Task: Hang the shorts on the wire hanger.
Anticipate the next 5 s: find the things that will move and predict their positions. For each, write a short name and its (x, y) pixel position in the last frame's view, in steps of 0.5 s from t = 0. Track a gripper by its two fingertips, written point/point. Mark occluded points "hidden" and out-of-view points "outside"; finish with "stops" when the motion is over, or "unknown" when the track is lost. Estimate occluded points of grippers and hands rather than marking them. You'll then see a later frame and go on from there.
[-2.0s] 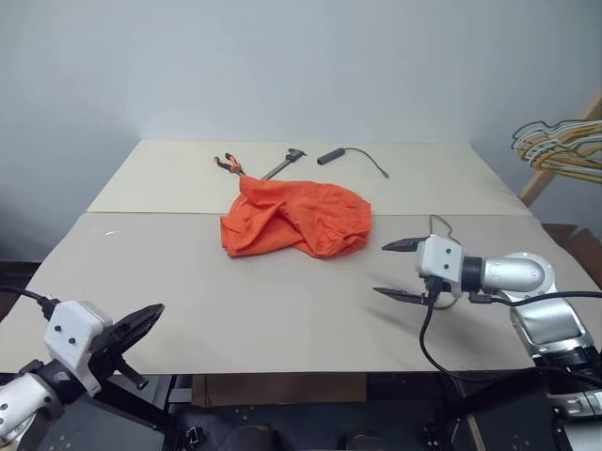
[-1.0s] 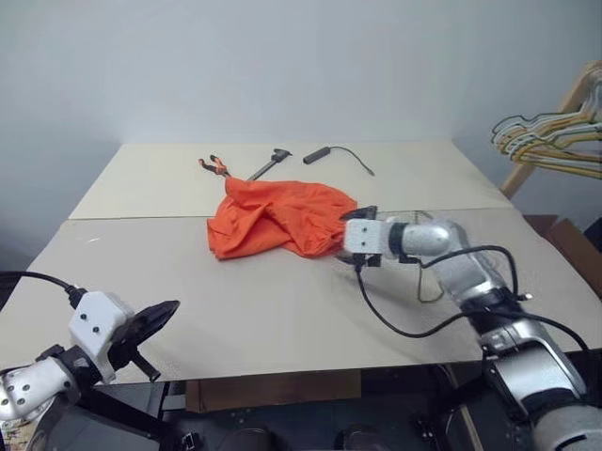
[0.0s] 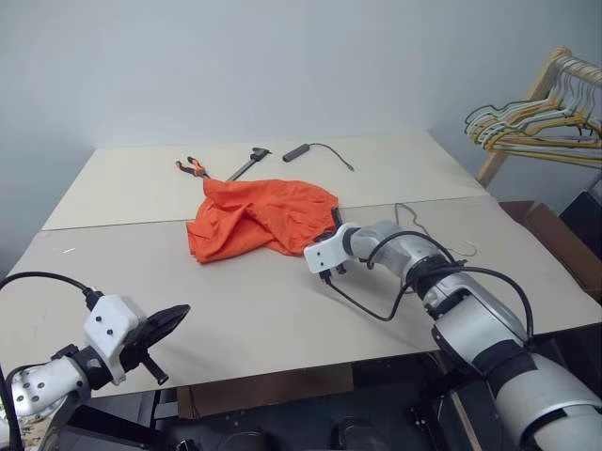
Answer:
orange shorts: (263, 219) (273, 223) (288, 241) (287, 241) (286, 242) (284, 242) (280, 249) (268, 265) (256, 281) (256, 286) (257, 293)
left gripper: (186, 304)/(190, 307) (186, 299)/(190, 302) (200, 273)/(206, 278) (206, 264)/(219, 279) (205, 255)/(219, 276) (205, 254)/(215, 271) (205, 273)/(209, 280) (194, 301)/(201, 315) (183, 329)/(193, 351) (189, 337)/(198, 357) (184, 353)/(191, 366)
right gripper: (313, 239)/(314, 246) (324, 252)/(326, 258) (346, 284)/(350, 291) (344, 286)/(348, 294) (343, 288)/(347, 295) (343, 288)/(347, 295) (343, 289)/(347, 296) (344, 290)/(348, 298) (344, 292)/(348, 299) (347, 297)/(351, 305) (355, 308)/(359, 316)

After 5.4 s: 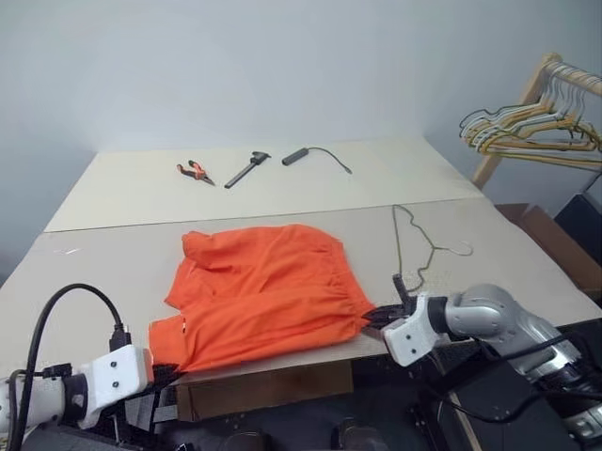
orange shorts: (259, 299) (244, 191) (229, 108) (240, 203) (254, 290) (255, 294) (253, 297) (245, 302) (239, 304) stops
green wire hanger: (418, 248) (412, 246) (401, 240) (398, 242) (400, 245) (400, 244) (397, 241) (399, 238) (392, 239) (387, 240) (352, 208)
left gripper: (180, 365)/(185, 372) (121, 184)/(127, 188) (84, 54)/(92, 56) (132, 234)/(139, 239) (170, 399)/(176, 407) (160, 372)/(163, 420) (208, 306)/(221, 360) (223, 288)/(238, 341) (229, 283)/(245, 335) (235, 286)/(249, 341) (238, 258)/(252, 287)
right gripper: (361, 317)/(365, 324) (364, 164)/(363, 172) (358, 65)/(354, 74) (349, 199)/(350, 208) (345, 310)/(351, 318) (358, 282)/(366, 317) (381, 250)/(368, 270) (407, 264)/(393, 273) (396, 256)/(379, 265) (388, 261)/(381, 266) (365, 245)/(359, 249)

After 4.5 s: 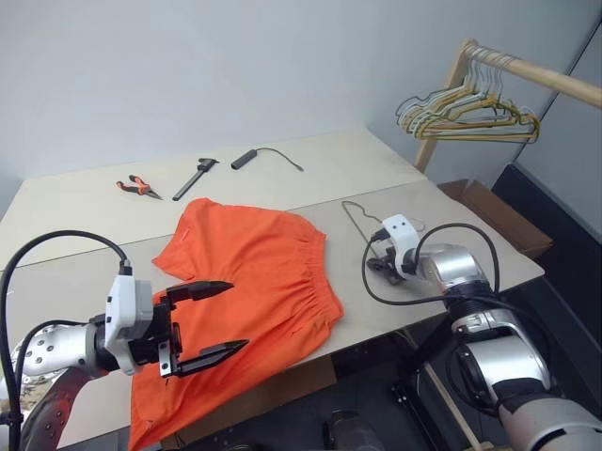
green wire hanger: (387, 240) (352, 208) (318, 176) (276, 166) (257, 173) (245, 169) (216, 150) (224, 166) (226, 171) (242, 162) (334, 224)
left gripper: (235, 286)/(249, 341) (238, 258)/(252, 287) (241, 230)/(254, 233) (239, 195)/(246, 192) (228, 180)/(234, 178) (220, 171)/(225, 169) (184, 151)/(190, 151) (188, 166)/(192, 169) (191, 167)/(195, 170) (217, 201)/(223, 210) (237, 258)/(247, 290)
right gripper: (388, 261)/(381, 266) (365, 245)/(359, 249) (341, 228)/(337, 232) (307, 227)/(304, 232) (293, 234)/(290, 238) (303, 228)/(289, 251) (327, 232)/(322, 266) (294, 270)/(298, 292) (285, 274)/(285, 284) (282, 267)/(280, 272) (358, 299)/(356, 303)

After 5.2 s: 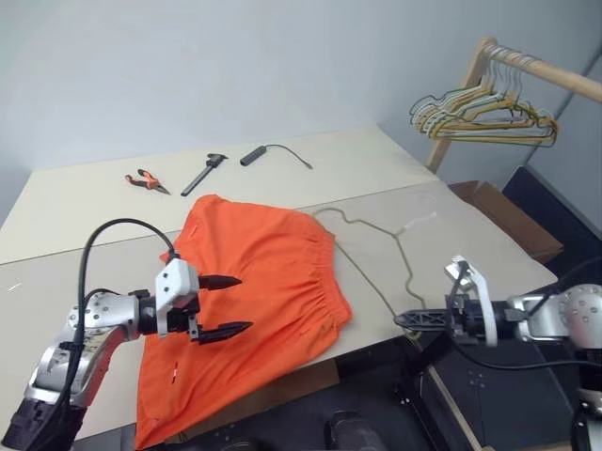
orange shorts: (244, 303) (241, 304) (242, 304) (241, 304) (243, 302) (255, 294) (258, 289) (245, 297) (238, 304) (235, 307) (233, 306)
green wire hanger: (378, 256) (389, 273) (390, 281) (373, 281) (363, 262) (352, 245) (332, 228) (295, 222) (271, 225) (261, 227) (253, 224)
left gripper: (243, 281)/(254, 323) (244, 286)/(254, 329) (243, 290)/(253, 333) (242, 291)/(253, 333) (243, 289)/(253, 331) (239, 279)/(251, 321) (231, 234)/(244, 275) (229, 194)/(230, 240) (223, 196)/(223, 230) (214, 219)/(223, 236) (207, 219)/(215, 234)
right gripper: (396, 317)/(393, 320) (405, 330)/(403, 334) (405, 338)/(403, 342) (394, 338)/(392, 342) (386, 312)/(384, 317) (375, 296)/(373, 300) (362, 279)/(360, 283) (345, 263)/(343, 267) (331, 259)/(330, 263) (323, 255)/(322, 263) (331, 252)/(326, 268)

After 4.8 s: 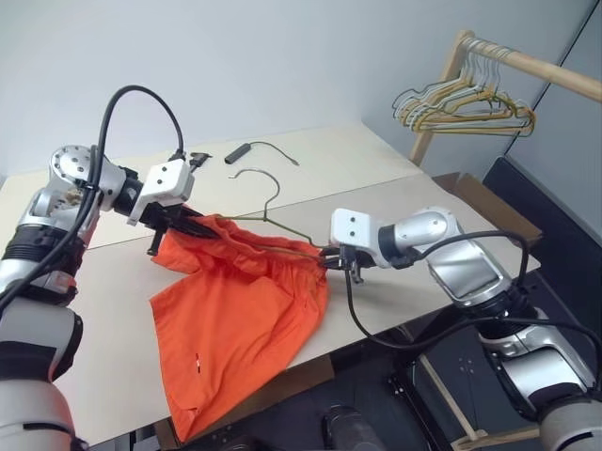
orange shorts: (234, 307) (231, 305) (230, 303) (232, 303) (238, 299) (245, 299) (252, 297) (260, 296) stops
green wire hanger: (259, 228) (245, 217) (238, 212) (232, 216) (220, 227) (227, 237) (238, 237) (249, 238) (256, 239) (259, 241) (265, 240)
left gripper: (213, 221)/(221, 237) (199, 216)/(207, 229) (193, 216)/(199, 227) (188, 221)/(195, 232) (176, 232)/(184, 243) (181, 239)/(187, 250) (191, 234)/(197, 245) (201, 228)/(208, 241) (207, 229)/(216, 241) (210, 231)/(219, 244) (218, 216)/(221, 237)
right gripper: (319, 252)/(319, 263) (349, 251)/(338, 276) (318, 272)/(302, 292) (309, 267)/(306, 271) (324, 258)/(322, 263) (331, 257)/(329, 263) (324, 249)/(321, 263) (316, 242)/(312, 262) (311, 243)/(307, 264) (309, 251)/(306, 262) (312, 256)/(310, 261)

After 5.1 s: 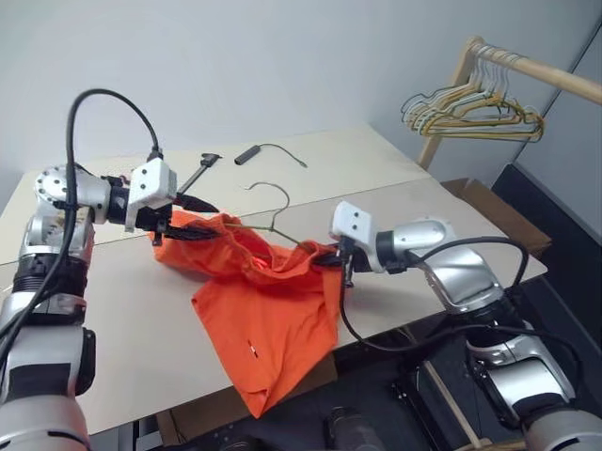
orange shorts: (262, 297) (297, 273) (371, 252) (450, 227) (497, 209) (501, 213) (501, 217) (503, 220) (506, 225) (510, 225) (518, 232)
green wire hanger: (266, 240) (325, 211) (430, 193) (534, 157) (575, 131) (595, 144) (596, 157) (597, 163) (599, 169) (599, 171) hidden
left gripper: (220, 210)/(221, 235) (203, 141)/(223, 182) (214, 134)/(237, 163) (237, 141)/(260, 172) (250, 145)/(274, 176) (254, 148)/(277, 180) (255, 147)/(277, 181) (255, 147)/(277, 182) (254, 150)/(277, 184) (243, 157)/(265, 191) (195, 211)/(222, 242)
right gripper: (313, 256)/(311, 261) (361, 242)/(359, 247) (434, 220)/(432, 225) (485, 189)/(482, 194) (519, 159)/(516, 163) (545, 165)/(542, 169) (550, 176)/(547, 180) (574, 169)/(561, 185) (574, 131)/(534, 145) (518, 116)/(470, 134) (361, 153)/(334, 190)

